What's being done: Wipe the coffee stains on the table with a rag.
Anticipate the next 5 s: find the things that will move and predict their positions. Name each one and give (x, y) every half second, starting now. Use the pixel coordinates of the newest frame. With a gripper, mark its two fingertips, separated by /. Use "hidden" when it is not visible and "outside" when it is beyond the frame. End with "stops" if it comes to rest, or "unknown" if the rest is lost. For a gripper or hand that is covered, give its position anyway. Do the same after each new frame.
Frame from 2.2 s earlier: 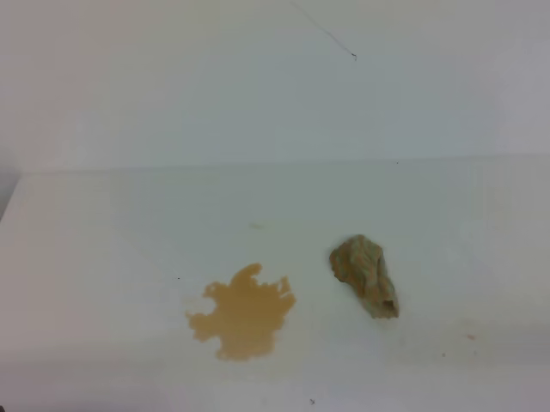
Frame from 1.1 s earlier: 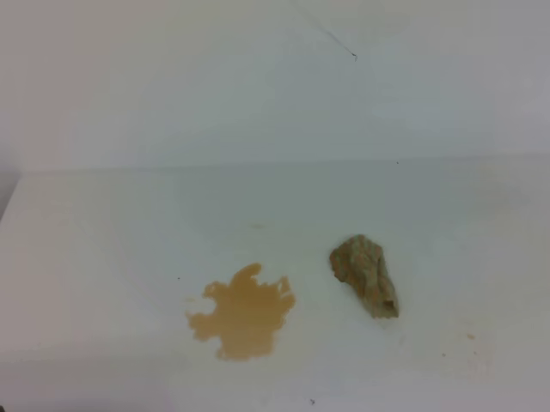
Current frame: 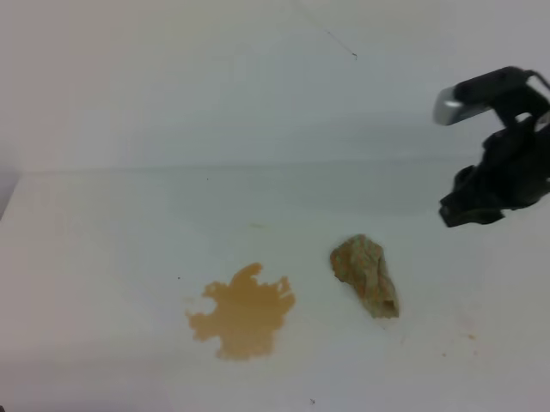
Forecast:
stained green rag: (365, 275) (364, 275) (363, 276) (303, 250) (264, 264) (225, 277) (187, 291) (194, 327) (234, 289) (264, 277) (227, 321)
robot's right gripper: (449, 209)/(486, 188) (357, 259)/(394, 229) (358, 271)/(371, 261) (315, 249)/(315, 249) (278, 301)/(279, 301) (243, 323)/(243, 323) (185, 294)/(186, 294) (193, 331)/(193, 331) (252, 284)/(252, 284) (261, 255)/(261, 254) (205, 315)/(207, 313)

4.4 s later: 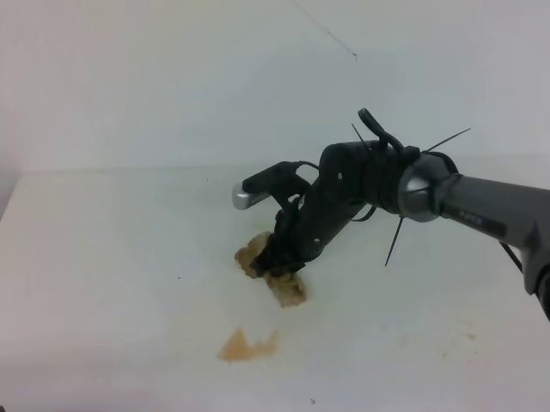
stained green rag: (272, 269) (234, 312) (222, 335) (262, 314) (325, 273) (388, 261) (382, 283) stops
robot's right gripper: (268, 257)/(269, 257) (212, 299)/(213, 297) (219, 341)/(221, 339) (283, 318)/(284, 317) (320, 237)/(321, 235) (389, 235)/(393, 234) (376, 238)/(416, 219) (458, 116)/(470, 108) outside outside outside

